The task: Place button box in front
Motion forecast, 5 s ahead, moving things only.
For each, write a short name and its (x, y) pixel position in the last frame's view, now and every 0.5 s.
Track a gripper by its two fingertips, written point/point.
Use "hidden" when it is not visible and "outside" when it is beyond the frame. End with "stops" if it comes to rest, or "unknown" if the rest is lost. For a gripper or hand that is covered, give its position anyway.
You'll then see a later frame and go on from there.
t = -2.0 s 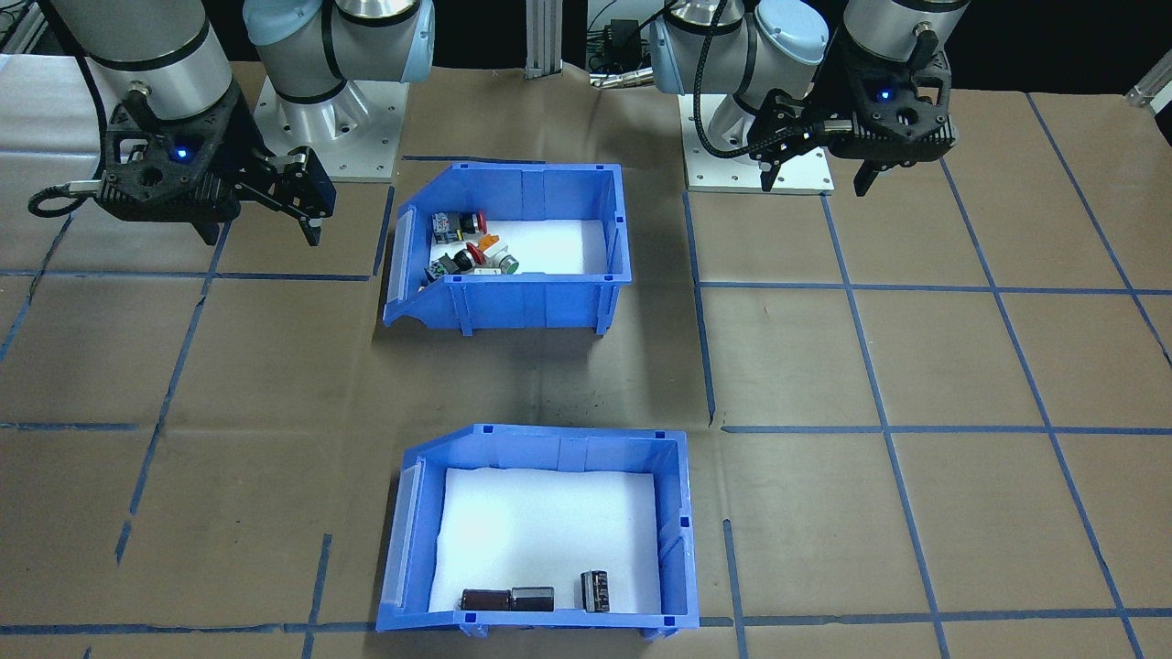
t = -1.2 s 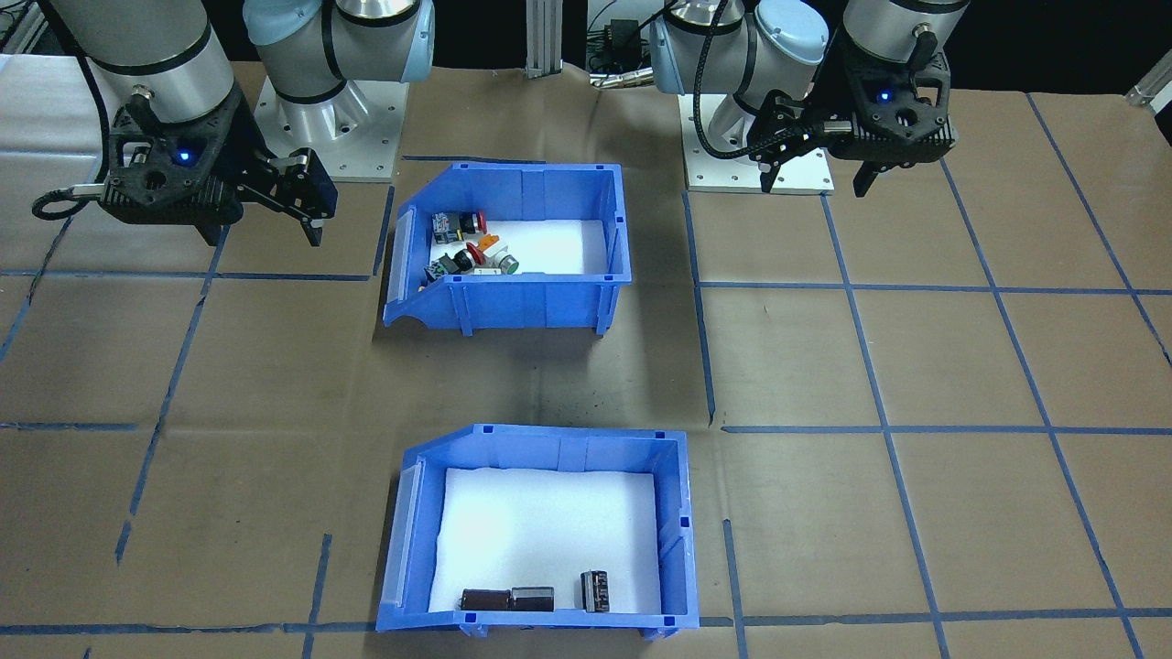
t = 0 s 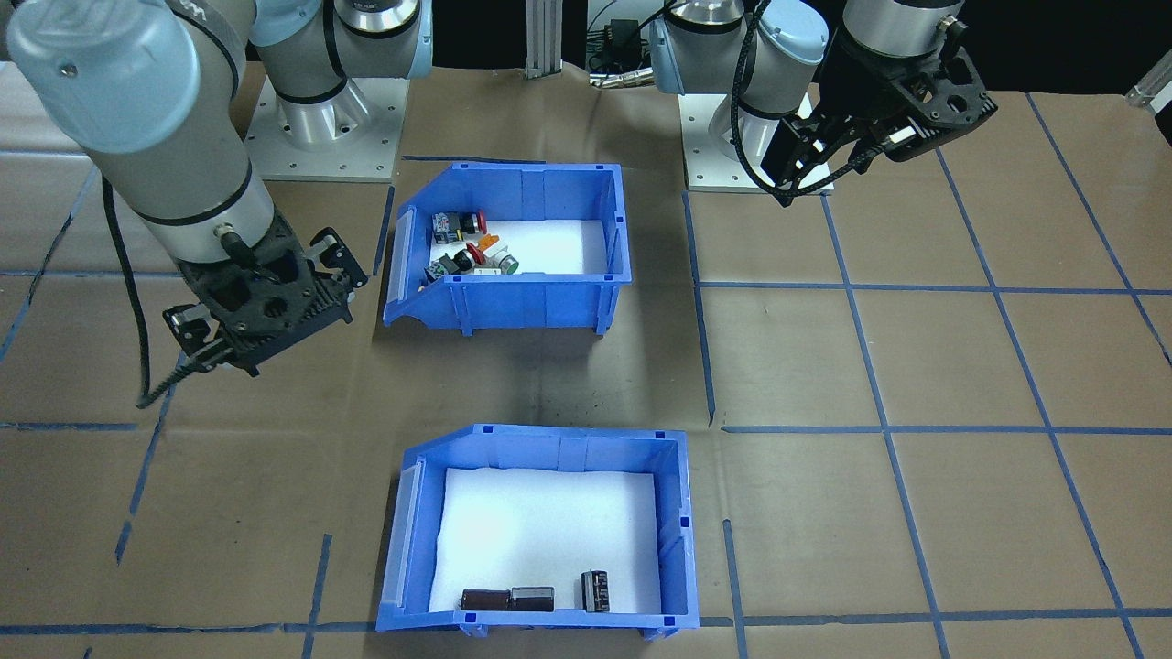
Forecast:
blue bin with push buttons: (511, 247) (511, 247) (511, 247) (511, 247) (511, 247) (511, 247) (511, 247) (511, 247) (511, 247) (534, 250) (556, 268)
blue bin with black capacitors: (540, 531) (540, 531) (540, 531) (540, 531) (540, 531) (540, 531) (460, 544) (361, 561) (262, 577) (185, 507) (127, 441)
robot's left gripper: (854, 170)/(785, 200) (785, 145)/(745, 196) (689, 127)/(676, 183) (621, 117)/(619, 171) (581, 128)/(584, 179) (546, 147)/(548, 196) (534, 148)/(536, 195) (525, 173)/(526, 200) (523, 187)/(523, 188) (524, 184)/(524, 184) (574, 194)/(574, 194)
robot's right gripper: (343, 319)/(257, 367) (424, 363)/(370, 440) (541, 395)/(526, 479) (574, 385)/(580, 463) (569, 409)/(575, 482) (566, 445)/(568, 466) (567, 454)/(567, 460) (507, 477)/(507, 483) (322, 494)/(321, 501) (166, 431)/(163, 437) (156, 350)/(153, 355)

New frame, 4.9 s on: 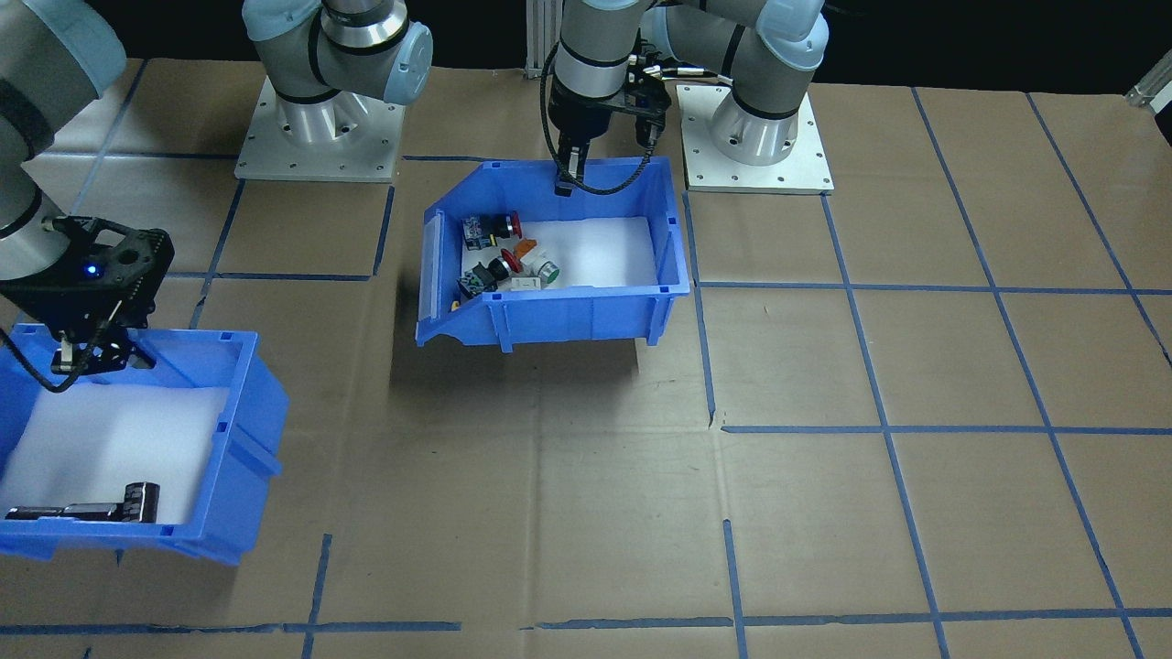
blue bin with push buttons: (555, 253) (559, 333) (563, 413) (549, 465) (526, 506) (522, 509) stops
blue bin with black capacitors: (124, 445) (135, 427) (145, 408) (148, 403) (148, 403) (150, 401) (151, 400) (180, 371) (222, 329) (271, 298) (336, 294)
robot's left gripper: (560, 190)/(560, 190) (603, 231)/(603, 231) (586, 320)/(586, 321) (562, 393)/(562, 395) (549, 424)/(548, 431) (547, 404)/(534, 455) (549, 388)/(534, 450) (669, 303)/(635, 363) (821, 224)/(746, 250) (873, 208)/(781, 201) (860, 222)/(770, 208)
robot's right gripper: (150, 362)/(148, 368) (172, 328)/(170, 333) (177, 325)/(175, 330) (178, 324)/(176, 330) (177, 324)/(175, 329) (177, 323)/(175, 329) (177, 323)/(175, 328) (205, 292)/(203, 298) (257, 246)/(255, 251) (298, 232)/(296, 237) (372, 227)/(370, 232)

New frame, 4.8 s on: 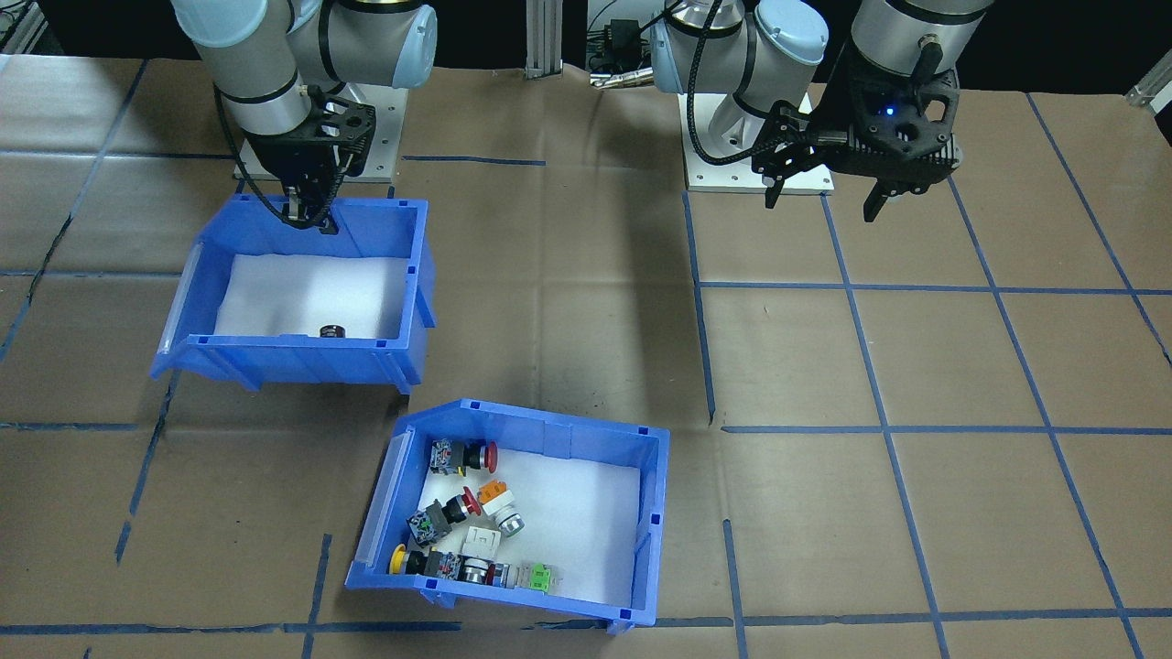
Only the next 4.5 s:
blue bin with black capacitors: (302, 293) (373, 296) (443, 299) (484, 300) stops
robot's left gripper: (865, 216)/(774, 203) (859, 229)/(770, 216) (862, 239)/(772, 226) (863, 241)/(773, 228) (873, 241)/(781, 230) (901, 230)/(807, 231) (898, 233)/(804, 235) (874, 234)/(784, 237) stops
robot's right gripper: (334, 228)/(333, 233) (420, 230)/(418, 235) (497, 233)/(496, 238) (504, 237)/(504, 242) (508, 209)/(504, 257) (504, 208)/(499, 256) (472, 184)/(456, 237) (385, 201)/(331, 251) (320, 230)/(229, 248) (316, 249)/(223, 248)

